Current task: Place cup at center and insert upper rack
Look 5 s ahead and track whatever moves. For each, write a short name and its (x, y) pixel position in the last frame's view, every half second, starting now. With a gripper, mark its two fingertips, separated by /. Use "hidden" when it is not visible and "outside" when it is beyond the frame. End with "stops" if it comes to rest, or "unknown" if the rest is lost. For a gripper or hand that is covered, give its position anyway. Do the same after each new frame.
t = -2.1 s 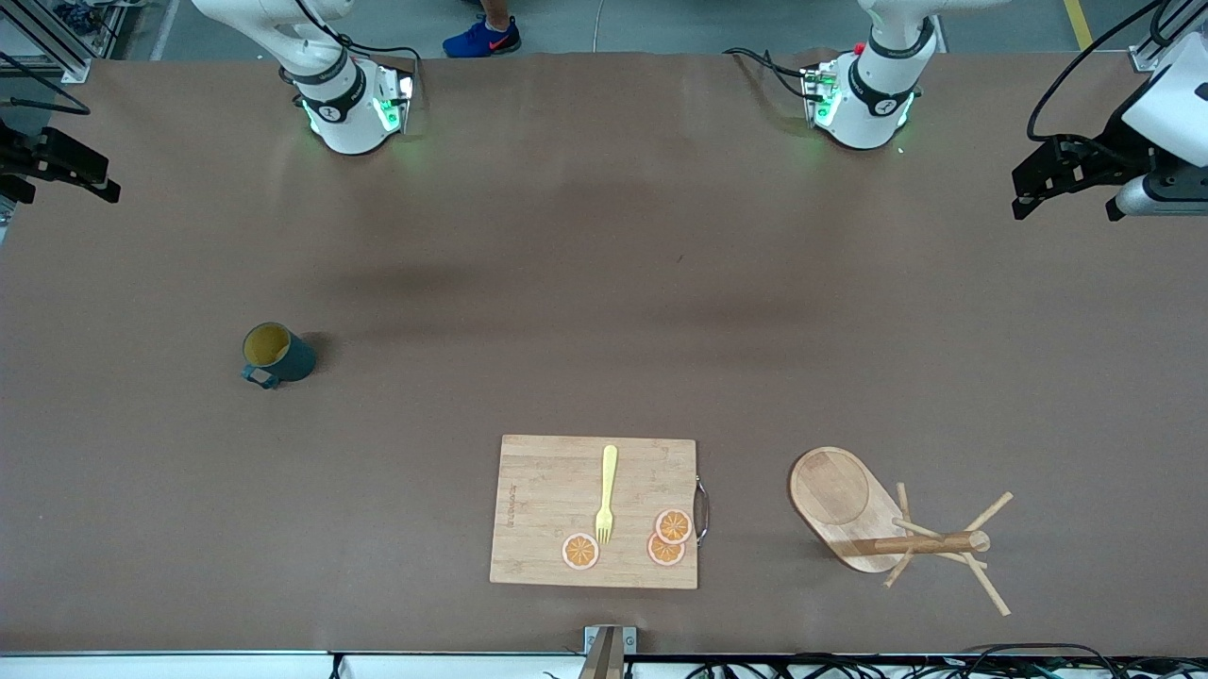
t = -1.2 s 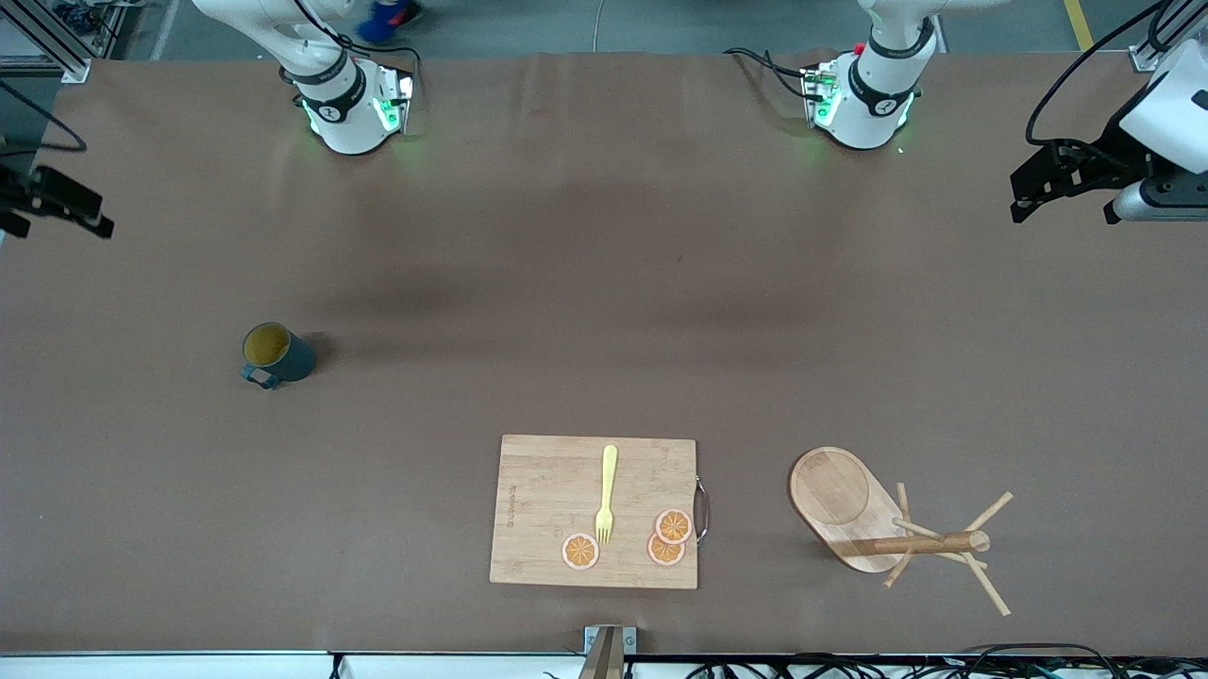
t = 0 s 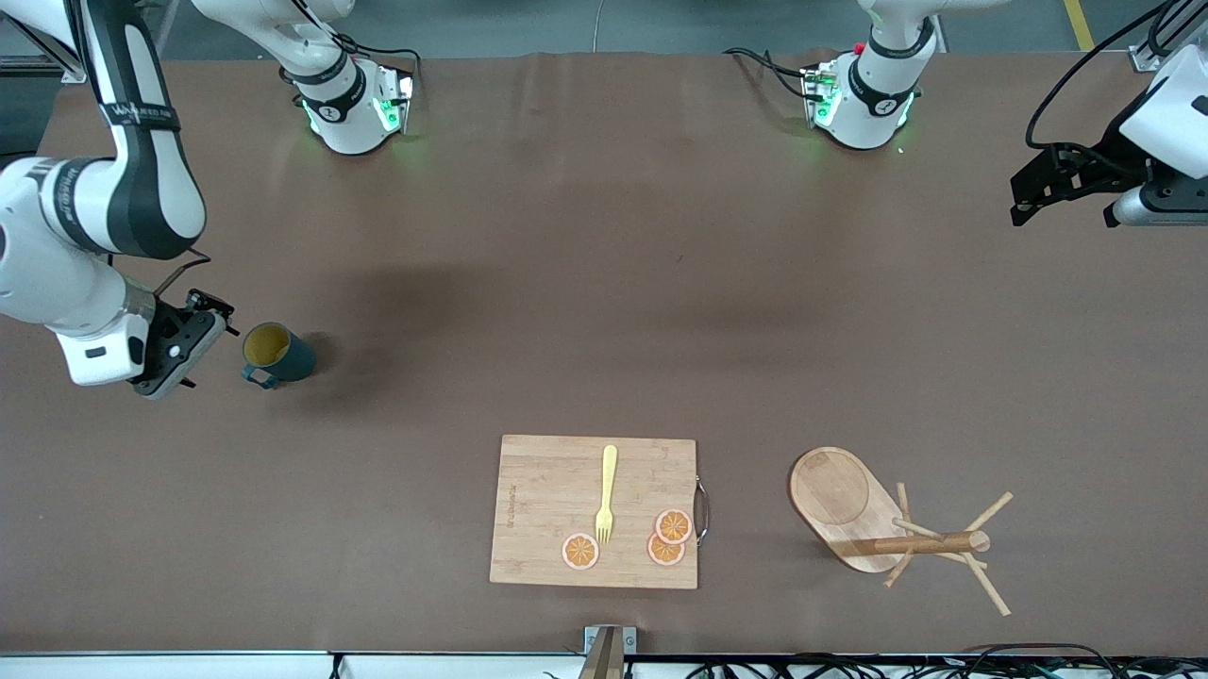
teal mug with yellow interior: (277, 355) (277, 355) (277, 355) (277, 355) (277, 355) (304, 346) (369, 325) (434, 304) (518, 292) (591, 296) (641, 300)
robot's left gripper: (1017, 220)/(1102, 221) (1016, 221)/(1101, 222) (1015, 221)/(1101, 222) (1015, 221)/(1100, 222) (1014, 221)/(1099, 222) (1014, 221)/(1099, 222) (1010, 222)/(1094, 223) (1001, 228)/(1085, 230) (999, 228)/(1083, 230) (987, 236)/(1069, 239) (960, 251)/(1039, 257)
robot's right gripper: (188, 380)/(229, 333) (217, 401)/(242, 352) (239, 392)/(258, 344) (249, 391)/(267, 346) (257, 379)/(265, 360) (263, 362)/(264, 360) (295, 342)/(297, 340) (399, 312)/(402, 311) (491, 293)/(493, 292) (579, 303)/(582, 303) (617, 302)/(620, 302)

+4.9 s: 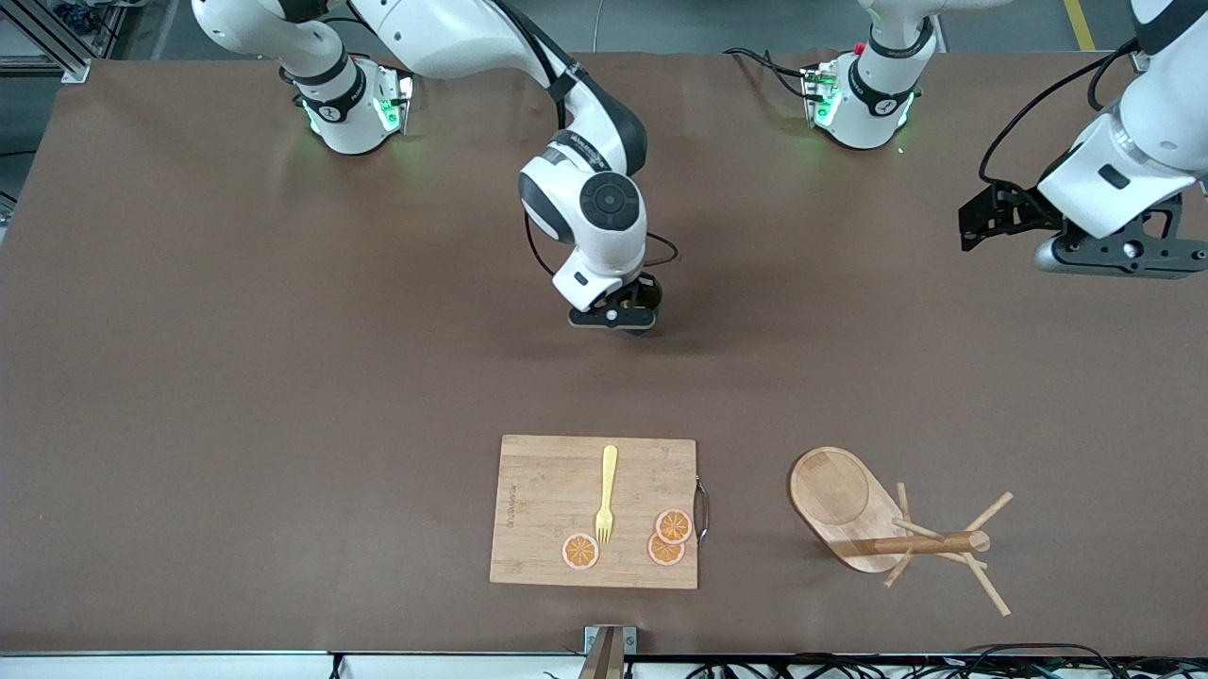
robot's left gripper: (967, 244)/(1046, 250) (938, 271)/(1014, 279) (890, 284)/(963, 289) (827, 305)/(894, 299) (789, 318)/(846, 295) (751, 323)/(793, 286) (714, 318)/(749, 276) (636, 278)/(668, 240) (607, 264)/(638, 234) (606, 287)/(635, 261) (619, 286)/(646, 261)
robot's right gripper: (612, 302)/(614, 302) (625, 297)/(627, 297) (625, 298)/(628, 298) (616, 299)/(640, 300) (597, 305)/(647, 307) (546, 325)/(600, 322) (439, 330)/(496, 317) (267, 331)/(328, 319) (97, 285)/(170, 285) (60, 271)/(136, 273) (51, 270)/(129, 272)

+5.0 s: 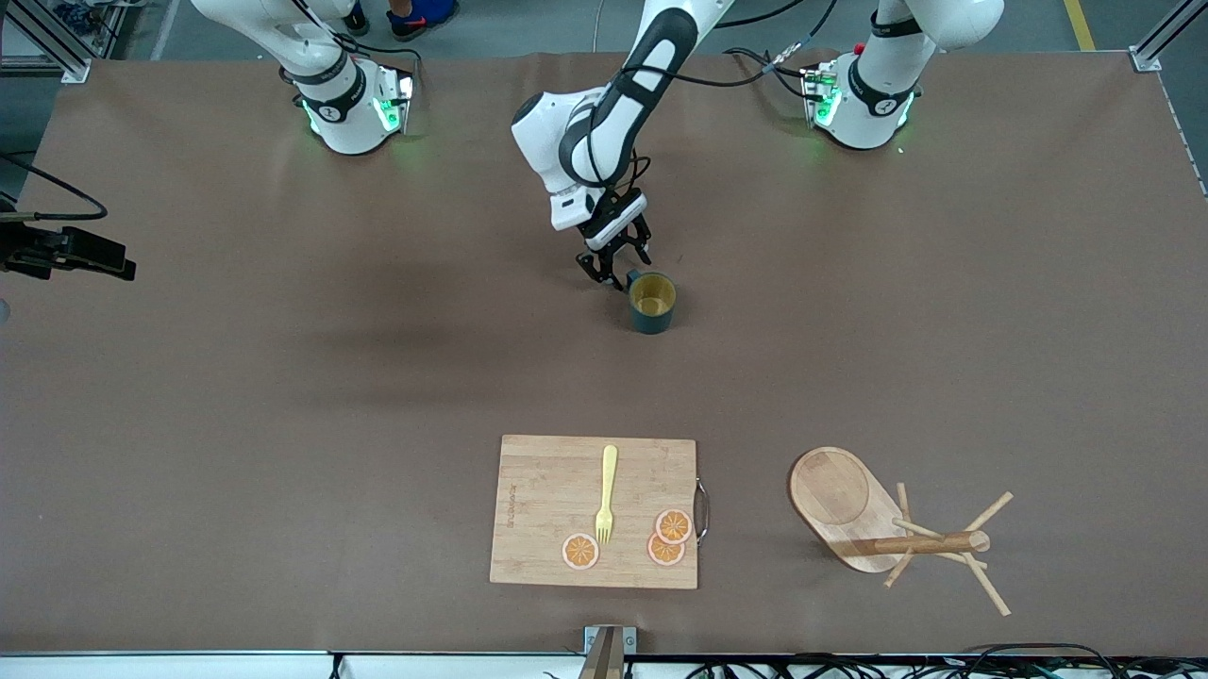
teal mug with yellow interior: (649, 302) (649, 302) (649, 309) (648, 320) (698, 327) (803, 355) (840, 401) (862, 450) (882, 496) (867, 504) (870, 513)
robot's left gripper: (620, 286)/(646, 261) (619, 294)/(639, 275) (627, 292)/(634, 285) (623, 304)/(630, 297) (654, 310)/(662, 301) (769, 328)/(776, 317) (815, 357)/(817, 345) (870, 431)/(865, 416) (885, 474)/(879, 460) (871, 482)/(866, 468) (872, 491)/(866, 477)
robot's right gripper: (51, 270)/(129, 272) (50, 262)/(129, 264) (39, 232)/(119, 233) (48, 220)/(126, 221) (42, 214)/(120, 215) (22, 184)/(102, 186) (22, 167)/(102, 169) (37, 171)/(117, 171) (13, 167)/(96, 168) (3, 172)/(88, 174) outside/(84, 174)

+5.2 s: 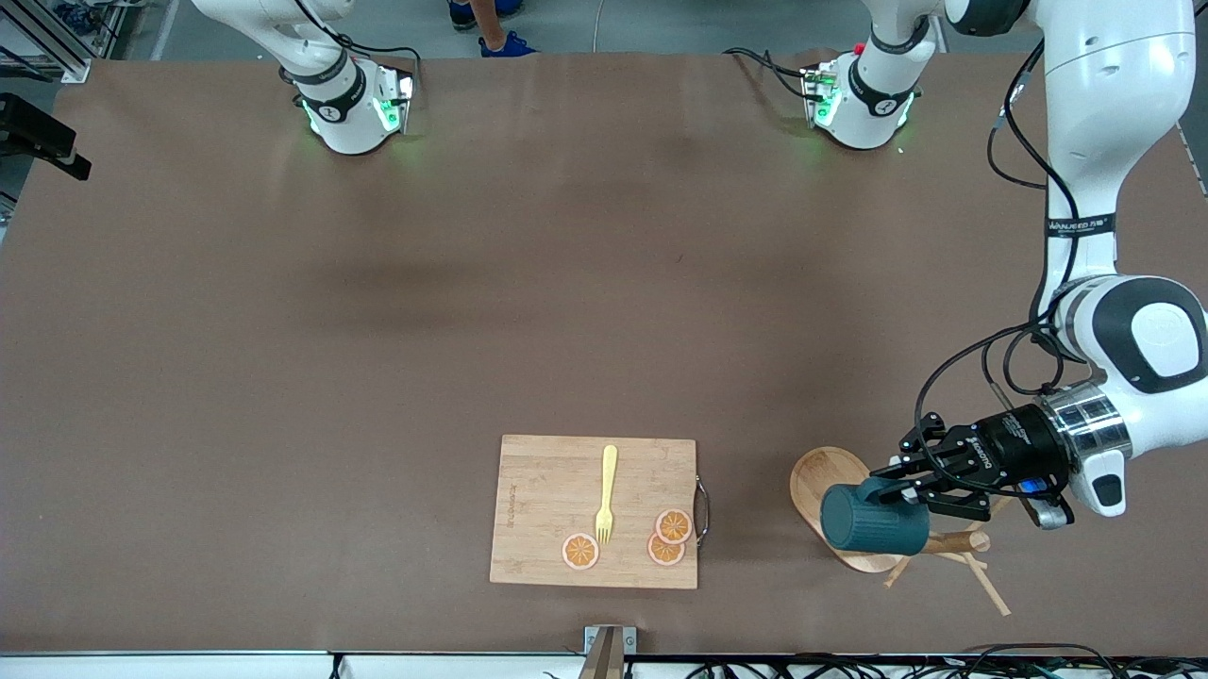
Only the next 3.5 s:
teal mug with yellow interior: (874, 517) (891, 529) stops
robot's left gripper: (880, 498)/(873, 483) (899, 512)/(891, 497) (907, 518)/(898, 504) (911, 522)/(903, 508) (930, 540)/(898, 488) (926, 443)/(941, 399) (980, 303)/(1036, 278) (1020, 217)/(1099, 202)

